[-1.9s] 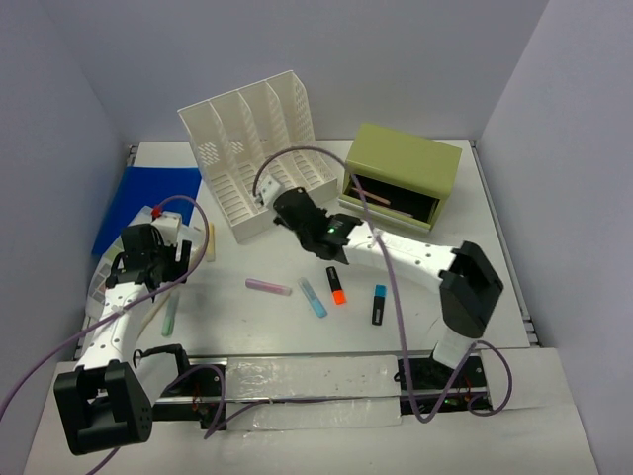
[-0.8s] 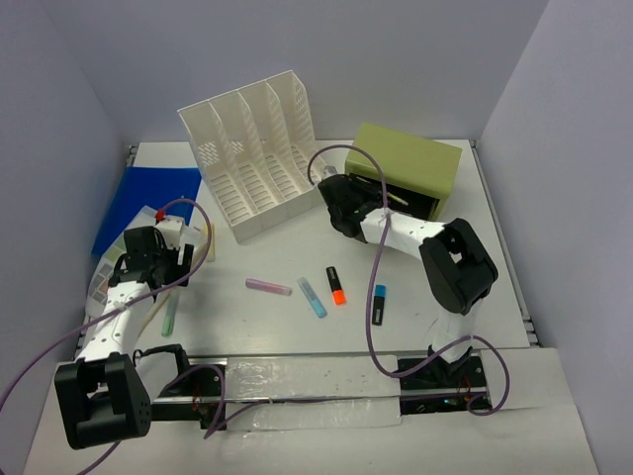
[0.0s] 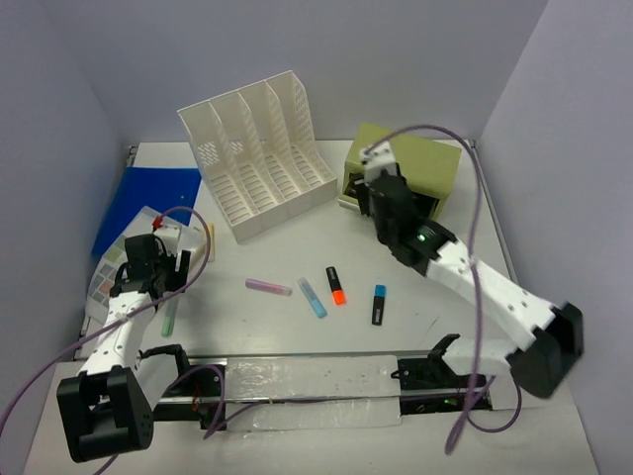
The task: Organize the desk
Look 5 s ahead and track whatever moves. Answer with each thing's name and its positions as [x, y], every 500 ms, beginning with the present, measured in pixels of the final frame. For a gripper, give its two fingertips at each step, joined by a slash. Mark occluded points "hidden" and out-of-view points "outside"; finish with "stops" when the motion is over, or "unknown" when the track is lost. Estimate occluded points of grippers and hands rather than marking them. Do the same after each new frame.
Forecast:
green top drawer: [390, 202] [390, 202] [390, 202] [390, 202] [390, 202] [390, 202] [390, 199] [393, 193] [395, 186] stops
robot's left gripper: [148, 274]/[179, 278] [137, 276]/[172, 279] [134, 272]/[168, 274] [152, 269]/[179, 274] [158, 296]/[180, 304] [156, 297]/[180, 305] [156, 297]/[181, 303] [153, 293]/[178, 299] stops
robot's right gripper: [367, 188]/[386, 183] [362, 233]/[376, 233] [367, 240]/[384, 241] [378, 215]/[397, 217] [379, 215]/[398, 219] [362, 232]/[380, 236] [379, 216]/[392, 222] [380, 208]/[393, 213] [383, 197]/[396, 203] [384, 193]/[398, 199] [369, 196]/[386, 197]

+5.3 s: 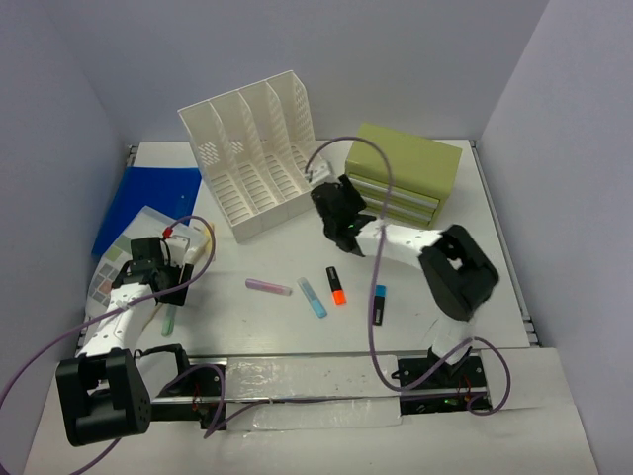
green middle drawer: [394, 196] [394, 196] [394, 196] [394, 196] [394, 196] [394, 196] [393, 197] [392, 199] [390, 204] [388, 210] [385, 216]
robot's right gripper: [343, 201]/[358, 193] [353, 204]/[358, 192] [357, 203]/[360, 190] [361, 202]/[364, 189] [362, 201]/[364, 188] [365, 198]/[367, 187] [365, 196]/[366, 190] [366, 194]/[367, 190] [361, 206]/[362, 202] [354, 224]/[355, 220] [353, 232]/[356, 220]

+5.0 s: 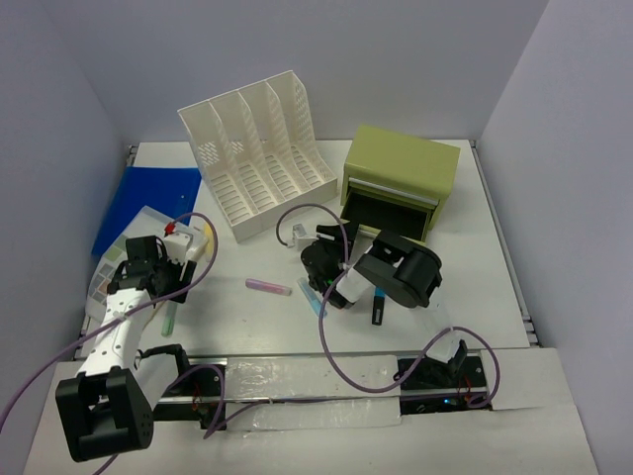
black highlighter with blue cap: [379, 305] [379, 305] [379, 305] [378, 305] [375, 306] [372, 308] hidden [365, 204] hidden hidden [357, 214]
robot's left gripper: [158, 283]/[184, 291] [158, 284]/[185, 292] [156, 286]/[184, 293] [156, 286]/[184, 293] [156, 286]/[183, 293] [156, 287]/[183, 293] [156, 288]/[184, 295] [157, 288]/[184, 295] [156, 287]/[184, 293] [161, 265]/[188, 272] [160, 266]/[185, 272]
robot's right gripper: [353, 232]/[356, 220] [351, 230]/[362, 217] [335, 249]/[360, 244] [363, 296]/[390, 299] [368, 295]/[375, 296] [351, 262]/[360, 260] [359, 192]/[367, 188] [358, 199]/[364, 193] [352, 200]/[370, 188] [319, 233]/[340, 228] [325, 270]/[345, 266]

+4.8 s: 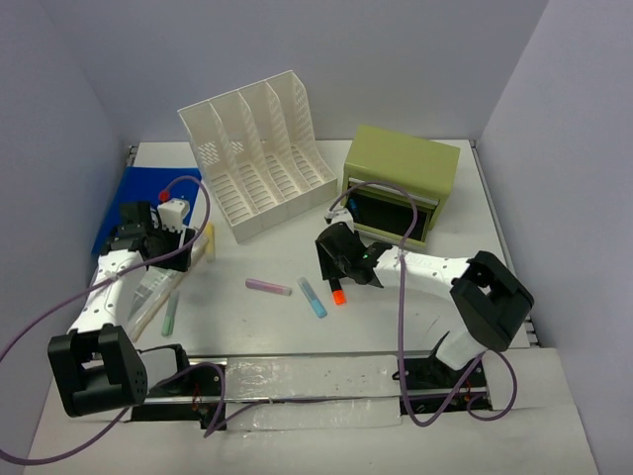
pastel green highlighter: [170, 314] [170, 314] [170, 314] [167, 312] [171, 286] [188, 226] [201, 227] [205, 226] [271, 207] hidden [393, 216]
robot's left gripper: [165, 257]/[190, 263] [154, 290]/[182, 297] [162, 305]/[178, 312] [168, 309]/[171, 310] [174, 283]/[177, 285] [193, 221]/[196, 223] [206, 222]/[208, 224] [207, 221]/[209, 223] [180, 222]/[208, 234] [178, 228]/[207, 240] [177, 230]/[206, 242]
robot's right gripper: [325, 268]/[346, 263] [326, 279]/[345, 274] [328, 277]/[348, 271] [331, 274]/[351, 268] [328, 271]/[348, 264] [257, 236]/[279, 225] [201, 249]/[217, 231] [194, 244]/[198, 239] [289, 210]/[297, 206] [392, 208]/[396, 203] [396, 217]/[404, 204]

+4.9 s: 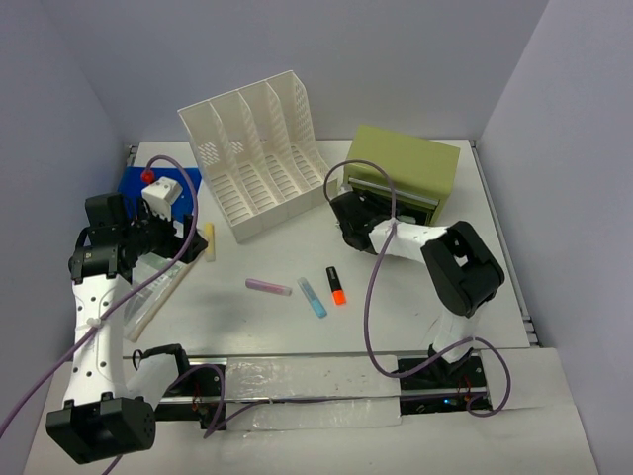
black highlighter with orange cap: [335, 285] [335, 285] [335, 285] [333, 286] [354, 245] [375, 205] stops
light blue highlighter: [313, 298] [313, 298] [313, 298] [313, 298] [313, 298] [313, 298] [313, 298] [313, 298] [321, 283] [342, 247] [364, 211]
robot's left gripper: [178, 230]/[207, 242] [173, 233]/[203, 245] [155, 265]/[188, 272] [154, 266]/[187, 272] [154, 267]/[187, 273] stops
robot's right gripper: [396, 217]/[402, 205] [350, 215]/[365, 203] [320, 272]/[341, 263] [327, 279]/[333, 277] [340, 224]/[348, 220] [367, 198]/[372, 193] [364, 200]/[377, 186] [292, 240]/[314, 226] [299, 295]/[317, 284] [326, 274]/[333, 271] [359, 198]/[365, 195]

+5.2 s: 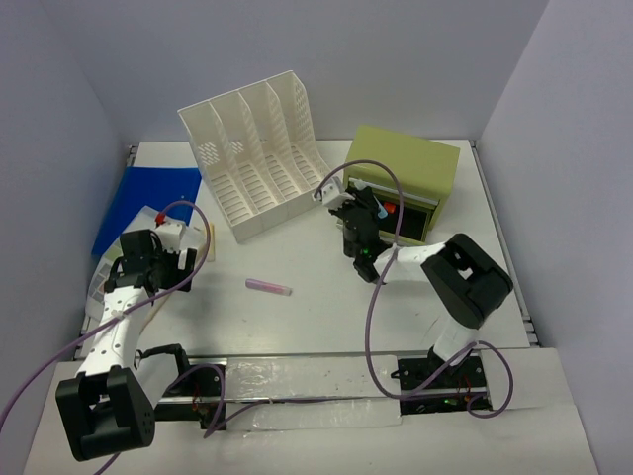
pink highlighter: [268, 287] [268, 287] [268, 287] hidden hidden [374, 205] [382, 210] [385, 219] stops
robot's left gripper: [156, 271]/[189, 277] [157, 272]/[190, 279] [160, 260]/[191, 266] [161, 260]/[193, 266] [161, 260]/[193, 267] [161, 263]/[192, 270] [161, 263]/[192, 270] [167, 249]/[196, 256] [192, 226]/[212, 230] [202, 230]/[218, 232] [208, 231]/[215, 232]
robot's right gripper: [362, 190]/[367, 187] [357, 196]/[376, 182] [283, 225]/[305, 201] [266, 300]/[278, 277] [279, 287]/[282, 283] [369, 211]/[373, 208] [378, 204]/[389, 192] [373, 205]/[388, 193] [353, 224]/[372, 213] [356, 229]/[374, 219] [356, 231]/[375, 221]

